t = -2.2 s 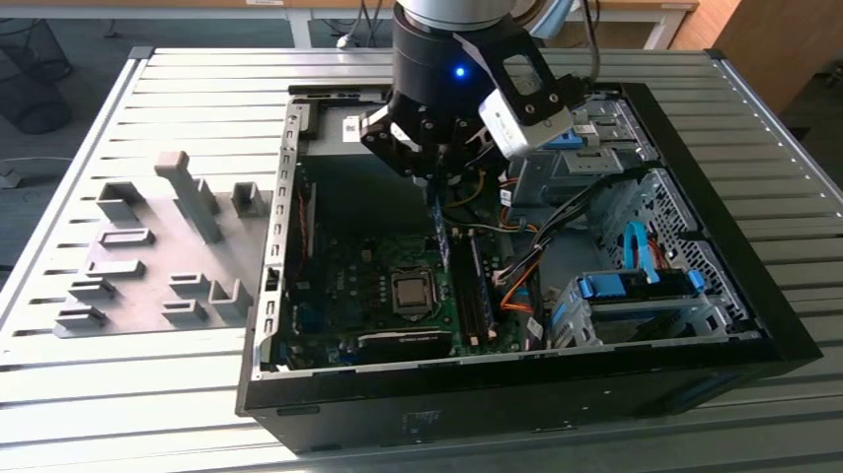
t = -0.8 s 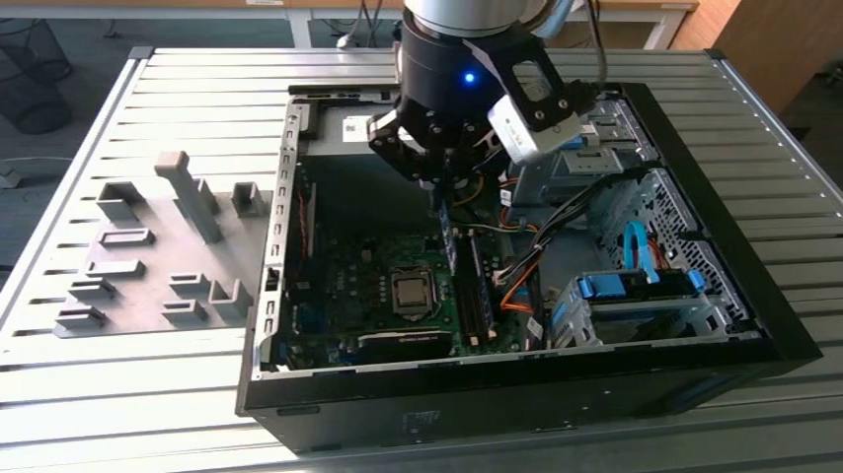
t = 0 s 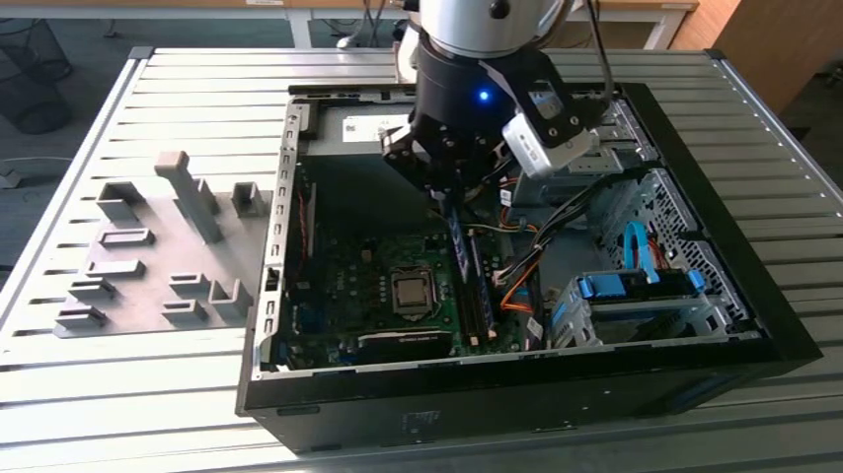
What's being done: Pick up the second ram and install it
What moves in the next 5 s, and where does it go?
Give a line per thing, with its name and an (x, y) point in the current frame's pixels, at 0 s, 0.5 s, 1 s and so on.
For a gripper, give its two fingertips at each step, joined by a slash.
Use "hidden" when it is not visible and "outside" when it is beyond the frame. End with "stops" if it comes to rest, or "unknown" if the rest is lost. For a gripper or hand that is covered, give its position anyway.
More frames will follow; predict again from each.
RAM stick: (457, 236) (459, 240) (461, 244) (462, 248) (460, 251) (458, 255) (457, 258) stops
gripper: (452, 218)/(447, 219) (455, 224)/(451, 224) (456, 228)/(452, 228) (456, 232)/(452, 233) (456, 238)/(452, 238) (455, 242)/(451, 242) (454, 246)/(450, 246) stops

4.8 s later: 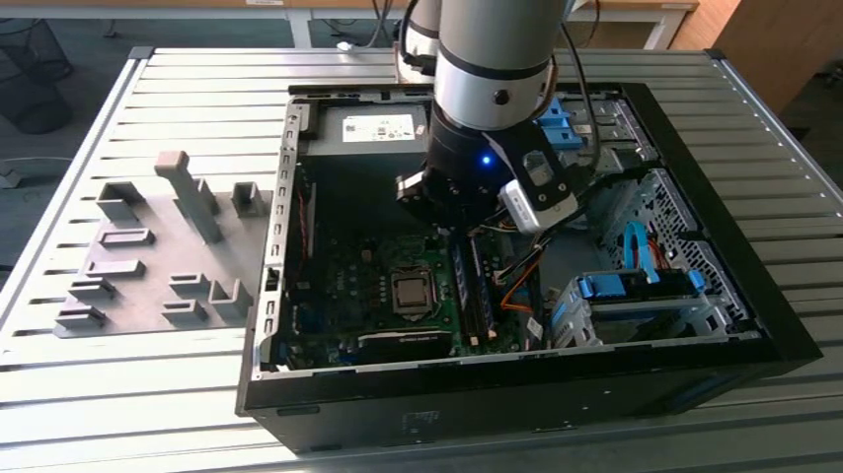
RAM stick: (458, 261) (459, 265) (461, 269) (462, 272) (462, 275) (462, 277) stops
gripper: (456, 250)/(452, 250) (456, 254)/(452, 255) (460, 259)/(457, 259) (461, 264)/(457, 264) (461, 268)/(458, 268) (461, 270)/(458, 270) stops

